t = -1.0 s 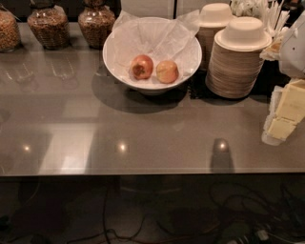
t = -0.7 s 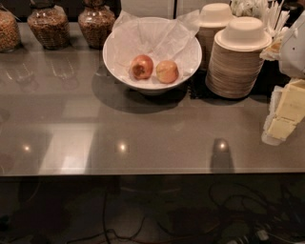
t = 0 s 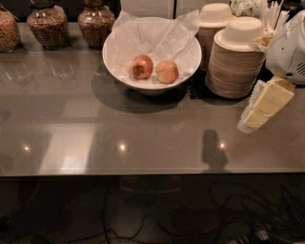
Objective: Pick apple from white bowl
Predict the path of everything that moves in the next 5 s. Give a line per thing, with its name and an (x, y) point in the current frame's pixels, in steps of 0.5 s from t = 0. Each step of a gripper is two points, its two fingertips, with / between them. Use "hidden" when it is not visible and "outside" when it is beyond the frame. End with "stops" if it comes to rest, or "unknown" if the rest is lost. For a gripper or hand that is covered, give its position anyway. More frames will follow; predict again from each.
robot gripper: (244, 129)/(251, 45) (220, 110)/(237, 28) (201, 91)/(219, 13) (183, 80)/(196, 9) (168, 72)/(181, 4) (168, 76)/(180, 10) (168, 75)/(178, 22) (168, 74)/(176, 33) (168, 79)/(174, 42) (167, 82)/(173, 48) (165, 83)/(171, 51)

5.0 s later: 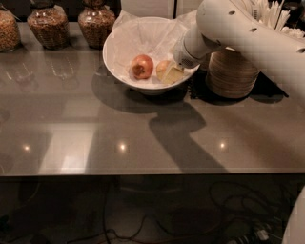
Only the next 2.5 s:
yellow-red apple: (167, 71) (167, 71) (167, 71) (168, 70) (170, 65) (172, 61)
robot gripper: (165, 83)/(171, 51) (164, 83)/(170, 57) (164, 83)/(169, 60) (164, 83)/(169, 60) (167, 79)/(172, 54) (169, 75)/(174, 49)

